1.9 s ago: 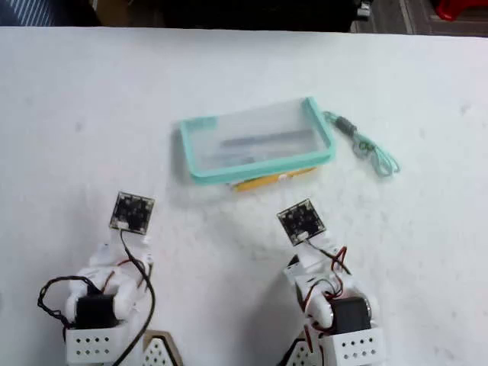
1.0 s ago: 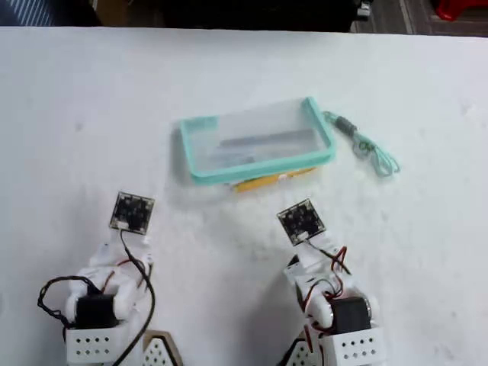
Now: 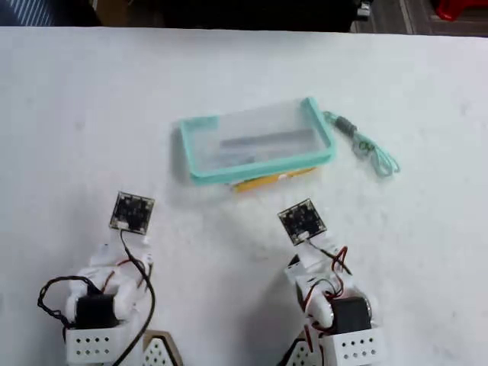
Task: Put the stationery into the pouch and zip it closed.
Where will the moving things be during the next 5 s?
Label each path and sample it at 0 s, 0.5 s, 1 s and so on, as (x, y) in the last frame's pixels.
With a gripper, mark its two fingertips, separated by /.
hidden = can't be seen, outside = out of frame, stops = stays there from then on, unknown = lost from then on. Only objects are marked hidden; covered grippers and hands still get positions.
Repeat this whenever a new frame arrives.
left gripper: (129, 242)/(135, 244) (128, 235)/(134, 236) (126, 212)/(132, 213) (131, 186)/(136, 186) (141, 175)/(145, 176) stops
right gripper: (300, 257)/(307, 254) (303, 255)/(310, 252) (308, 252)/(315, 250) (308, 252)/(315, 250) (308, 252)/(315, 250) (308, 252)/(315, 250) (300, 239)/(312, 234) (295, 192)/(311, 185) (299, 188)/(316, 181) (300, 190)/(317, 183) (317, 177)/(335, 170)

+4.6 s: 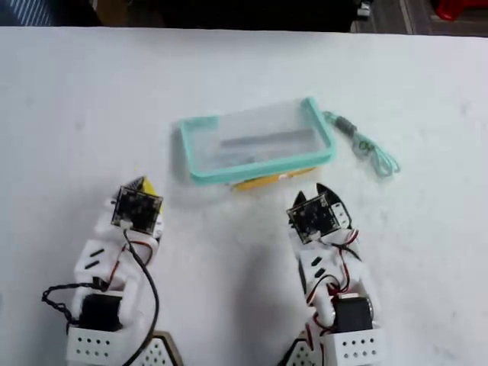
clear pouch with teal zipper: (256, 142) (256, 142) (256, 142) (256, 142) (256, 142) (256, 142) (253, 139) (250, 137) (243, 127) (249, 102) (231, 131)
left gripper: (143, 177)/(146, 178) (143, 177)/(146, 178) (143, 177)/(146, 178) (142, 181)/(158, 183) (142, 182)/(161, 183) (142, 181)/(161, 183) (142, 182)/(162, 183) (142, 182)/(162, 183) (142, 182)/(162, 183) (133, 181)/(154, 183) (111, 182)/(143, 184)
right gripper: (300, 191)/(316, 183) (321, 174)/(340, 166) (351, 148)/(374, 142) (348, 126)/(370, 118) (340, 129)/(361, 119) (341, 130)/(363, 120) (339, 135)/(355, 125) (340, 129)/(349, 123) (332, 69)/(339, 65) (279, 32)/(287, 28) (227, 60)/(236, 55)

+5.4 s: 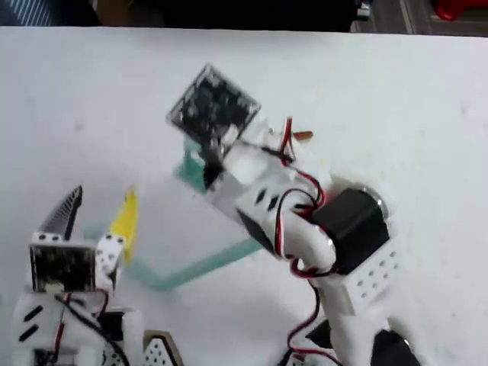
clear pouch with teal zipper: (181, 223) (189, 235) (181, 249) (172, 262) (164, 276) (217, 221) (237, 180) (232, 176) (229, 178) (215, 194) (209, 191)
left gripper: (81, 185)/(133, 188) (135, 218)/(181, 245) (145, 223)/(186, 256) (154, 227)/(190, 267) (164, 232)/(195, 278) (175, 210)/(195, 233) (191, 190)/(206, 217) (193, 196)/(209, 228) (186, 193)/(206, 225) (177, 202)/(207, 228) (176, 200)/(192, 210)
right gripper: (199, 151)/(207, 144) (223, 183)/(230, 175) (211, 211)/(218, 201) (199, 239)/(205, 226) (188, 267)/(192, 252) (191, 214)/(197, 197) (193, 187)/(203, 169) (192, 188)/(202, 171) (187, 192)/(197, 174) (192, 198)/(202, 181) (189, 188)/(199, 171)

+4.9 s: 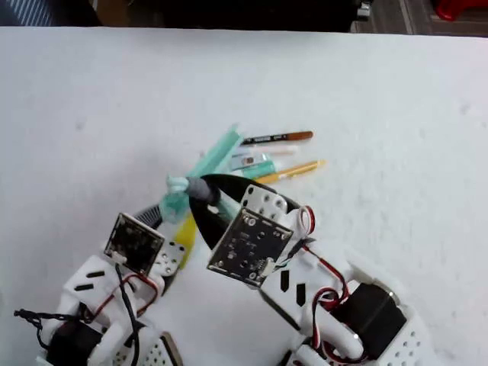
clear pouch with teal zipper: (208, 191) (208, 190) (203, 189) (202, 189) (202, 189) (200, 190) (194, 190) (191, 189) stops
left gripper: (175, 200)/(191, 210) (179, 200)/(193, 209) (179, 200)/(195, 205) (179, 200)/(195, 205) (180, 200)/(196, 206) (176, 200)/(197, 207) (166, 198)/(196, 206) (161, 196)/(193, 204) stops
right gripper: (189, 194)/(200, 176) (193, 163)/(205, 148) (223, 133)/(235, 118) (243, 119)/(253, 108) (252, 122)/(274, 106) (273, 149)/(308, 117) (306, 187)/(337, 146) (308, 191)/(340, 149) (302, 187)/(317, 152) (283, 190)/(287, 157) (283, 186)/(285, 163)

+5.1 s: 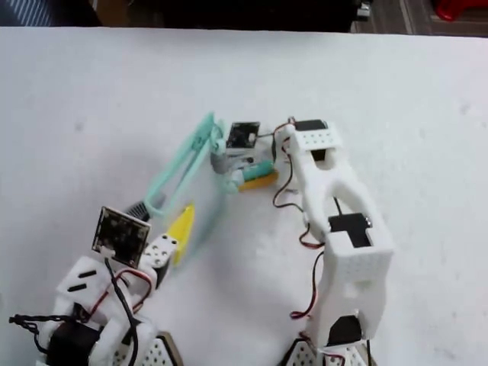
clear pouch with teal zipper: (189, 187) (189, 187) (189, 187) (194, 186) (201, 186) (203, 185) (204, 188) (208, 191) (206, 192) (194, 191) (193, 192)
yellow pen: (281, 176) (308, 170) (334, 144) (278, 128) (201, 115) (154, 115) (165, 138) hidden hidden hidden hidden
pastel blue and pink pen: (250, 151) (251, 133) (252, 128) stops
small light blue eraser: (242, 162) (249, 142) (251, 137) hidden hidden hidden (251, 137) stops
green and white glue stick: (251, 172) (263, 153) (266, 149) hidden hidden hidden (266, 149) stops
left gripper: (160, 195)/(193, 203) (160, 195)/(193, 203) (160, 195)/(193, 203) (163, 195)/(200, 209) (166, 195)/(208, 217) (168, 195)/(212, 224) (168, 195)/(211, 226) (169, 194)/(211, 226) (167, 195)/(210, 221) (164, 196)/(204, 204) (163, 196)/(202, 203)
right gripper: (284, 185)/(287, 165) (322, 178)/(324, 170) (341, 154)/(347, 147) (283, 146)/(292, 138) (206, 142)/(218, 133) (160, 146)/(173, 137) (169, 164)/(181, 155) (179, 176)/(202, 152) (196, 167)/(237, 126) (252, 113)/(300, 87) (286, 93)/(330, 80)

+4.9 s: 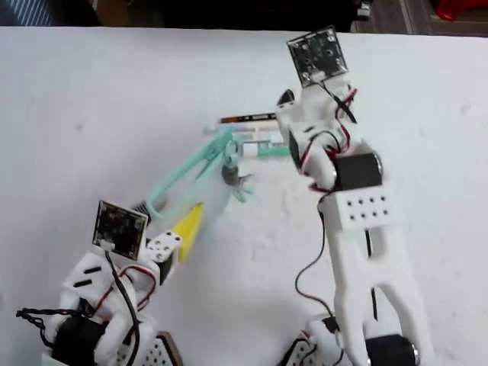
clear pouch with teal zipper: (193, 192) (193, 192) (193, 192) (186, 188) (183, 185) stops
brown and black marker: (265, 117) (265, 117) (265, 117) (265, 117) (265, 116) (265, 114) (265, 117) (265, 124) stops
pastel blue and pink pen: (252, 127) (252, 127) (252, 127) (252, 128) (252, 127) (252, 129) (252, 131) (252, 132) (252, 135) stops
green and white glue stick: (266, 149) (266, 149) (266, 149) (266, 149) (266, 149) (266, 151) (267, 153) (267, 155) (268, 158) stops
left gripper: (163, 196)/(202, 203) (163, 196)/(202, 203) (163, 196)/(202, 203) (152, 193)/(193, 197) (146, 191)/(188, 194) stops
right gripper: (288, 90)/(333, 79) (277, 103)/(317, 82) (272, 114)/(307, 91) (262, 123)/(289, 101) (257, 124)/(279, 105) (257, 124)/(276, 104) (258, 126)/(272, 106) (265, 128)/(275, 107) (281, 124)/(291, 101) (258, 132)/(271, 111) (258, 130)/(263, 120)

